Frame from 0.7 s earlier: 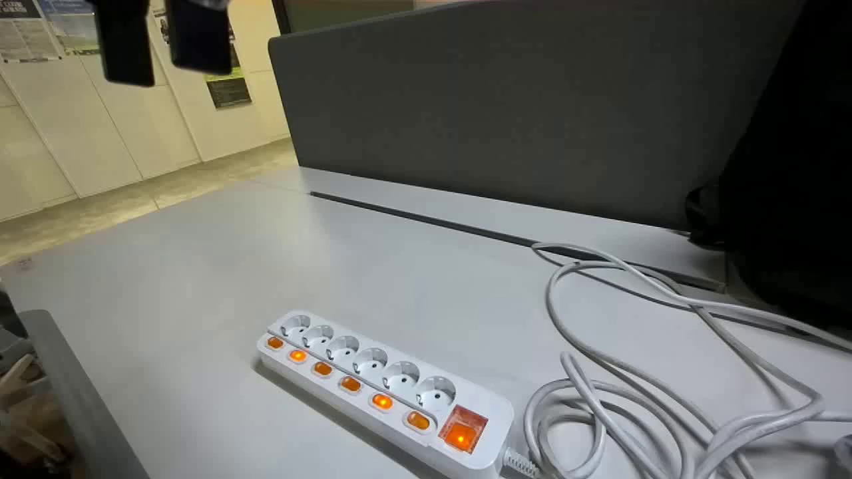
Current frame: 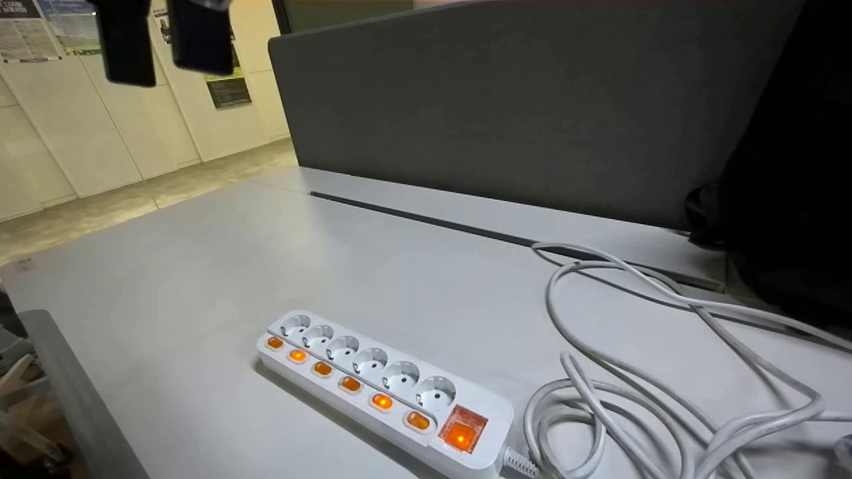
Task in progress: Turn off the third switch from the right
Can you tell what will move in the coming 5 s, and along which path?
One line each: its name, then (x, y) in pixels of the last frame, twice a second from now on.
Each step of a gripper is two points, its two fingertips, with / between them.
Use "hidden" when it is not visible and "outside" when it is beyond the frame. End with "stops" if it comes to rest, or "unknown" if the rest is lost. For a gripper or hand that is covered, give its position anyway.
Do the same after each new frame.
gripper: (206, 70)/(136, 83) (298, 112)/(220, 118) (351, 202)/(289, 193) (325, 328)/(301, 311) (328, 398)/(328, 398) (378, 394)/(377, 393) (381, 399)/(380, 399) (377, 413)/(377, 413) (377, 413)/(376, 413) (370, 422)/(370, 421) (369, 417)/(369, 416)

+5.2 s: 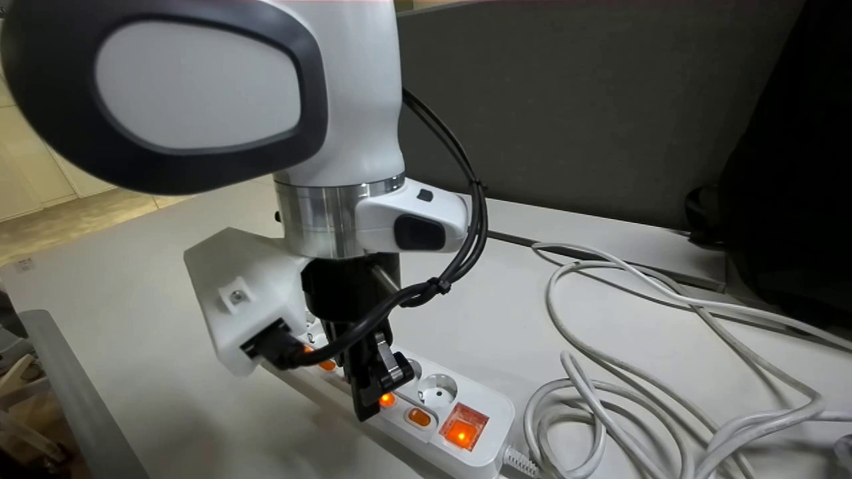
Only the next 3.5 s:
gripper: (369, 414)/(368, 413) (391, 387)/(391, 387) (403, 379)/(402, 378) (385, 391)/(385, 391) (375, 405)/(375, 404) (384, 396)/(384, 395) (387, 395)/(387, 395) (390, 404)/(390, 403)

